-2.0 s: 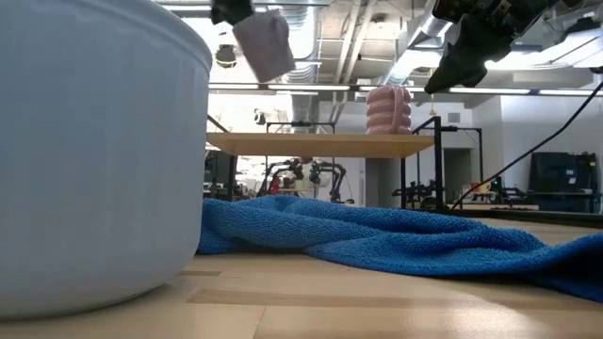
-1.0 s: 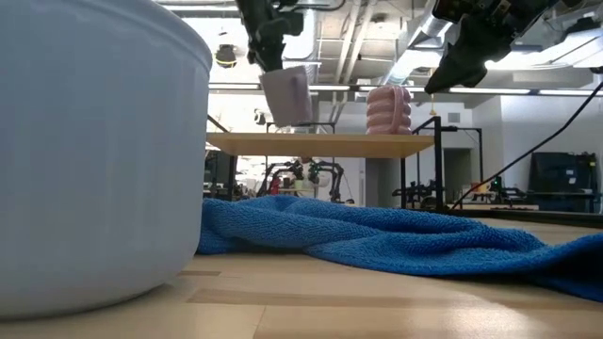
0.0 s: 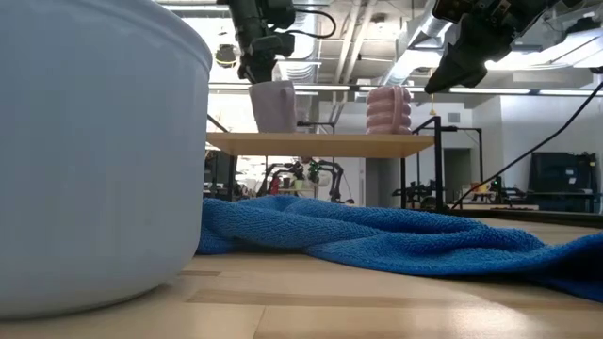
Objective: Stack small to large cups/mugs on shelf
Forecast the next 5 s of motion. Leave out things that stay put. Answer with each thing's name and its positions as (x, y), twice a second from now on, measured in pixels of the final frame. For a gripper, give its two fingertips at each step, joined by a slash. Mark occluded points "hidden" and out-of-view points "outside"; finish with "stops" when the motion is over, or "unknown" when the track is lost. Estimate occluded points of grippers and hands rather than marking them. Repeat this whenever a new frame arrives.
lavender faceted mug: (274, 108) (278, 109) (283, 110) (289, 110) (294, 109) (300, 109) (305, 109) (310, 109) stops
robot's left gripper: (271, 100)/(271, 100) (273, 101)/(274, 100) (282, 100)/(282, 100) (286, 112)/(287, 112) (295, 110)/(296, 109) (305, 106)/(305, 106) (312, 104)/(312, 104) (314, 102)/(315, 102) (319, 99)/(319, 98) (325, 94)/(326, 93) (317, 99)/(318, 99)

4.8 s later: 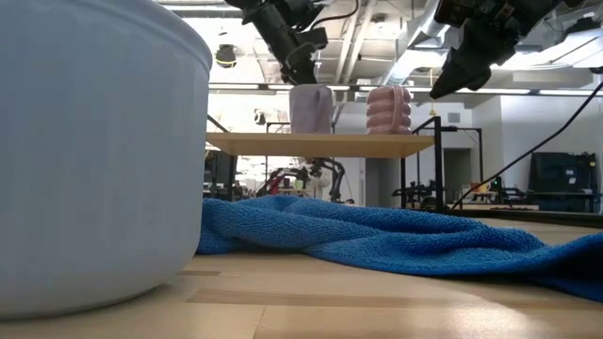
robot's left gripper: (320, 97)/(321, 96) (317, 99)/(318, 98) (319, 97)/(320, 97) (322, 95)/(323, 95) (317, 77)/(318, 77) (312, 78)/(312, 76) (315, 80)/(316, 79) (320, 100)/(321, 100) (329, 108)/(329, 108) (332, 108)/(332, 108) (334, 107)/(335, 107)

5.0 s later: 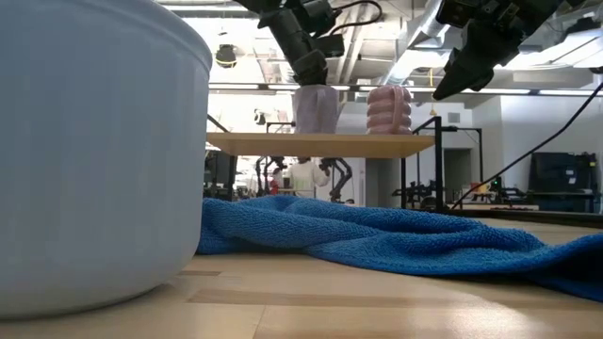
robot's left gripper: (334, 107)/(334, 107) (337, 106)/(337, 106) (336, 107)/(336, 106) (332, 106)/(332, 105) (328, 107)/(329, 106) (331, 105)/(332, 104) (333, 99)/(334, 98) (334, 95)/(335, 94) (330, 90)/(331, 89) (321, 56)/(322, 55) outside

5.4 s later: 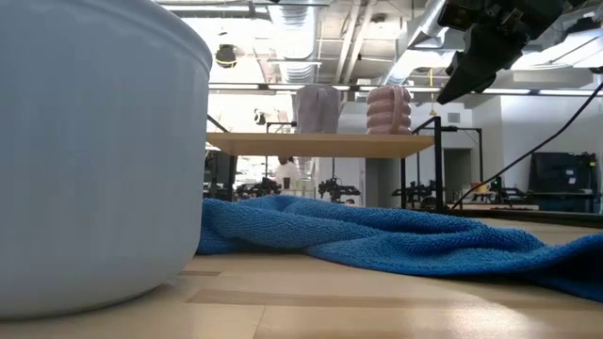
robot's left gripper: (279, 0)/outside (215, 10)/(214, 7) (167, 17)/(160, 13) (195, 28)/(186, 24) (227, 57)/(216, 51) (228, 72)/(184, 37) (236, 58)/(188, 34) (237, 29)/outside (245, 63)/(206, 40) (246, 75)/(208, 59) (231, 37)/(180, 13)
robot's right gripper: (446, 95)/(441, 102) (445, 81)/(438, 90) (438, 73)/(432, 84) (435, 70)/(430, 81) (435, 70)/(430, 81) (435, 70)/(430, 81) (434, 71)/(429, 81) (433, 71)/(429, 82) (432, 69)/(428, 80) (434, 71)/(430, 82) (436, 73)/(431, 83)

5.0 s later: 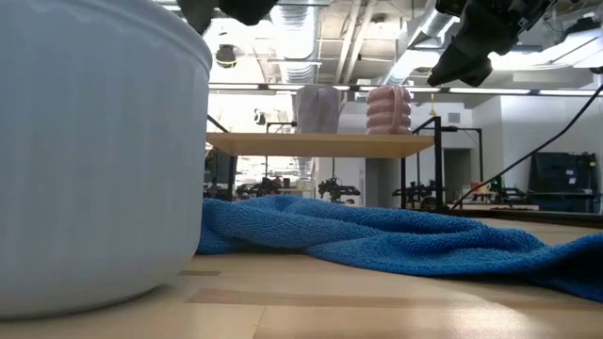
white mug: (80, 153) (65, 153) (69, 153) (64, 153) (132, 127) (252, 86) (259, 43) (252, 74) (249, 100) (252, 105) (256, 113)
robot's left gripper: (231, 37)/(180, 13) (244, 95)/(198, 78) (236, 92)/(204, 80) (215, 113)/(184, 101) (236, 123)/(235, 123) (288, 87)/(287, 87) (255, 40)/(255, 40) (243, 65)/(243, 65) (242, 91)/(242, 91) (244, 94)/(244, 94) (249, 106)/(249, 106)

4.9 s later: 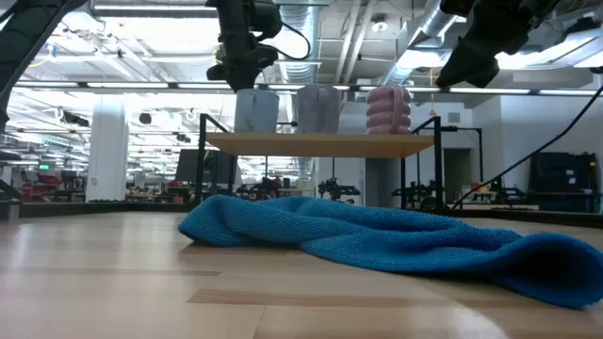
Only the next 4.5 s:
robot's left gripper: (249, 105)/(249, 105) (246, 106)/(246, 106) (246, 106)/(246, 106) (244, 107)/(245, 106) (239, 107)/(243, 107) (243, 107)/(249, 106) (247, 106)/(253, 104) (249, 101)/(255, 99) (256, 43)/(261, 40) outside
robot's right gripper: (445, 74)/(439, 86) (451, 66)/(444, 79) (451, 66)/(444, 79) (451, 66)/(444, 79) (451, 66)/(444, 79) (451, 66)/(444, 79) (451, 66)/(444, 79) (452, 67)/(445, 80) (446, 71)/(439, 81) (419, 58)/(414, 64)

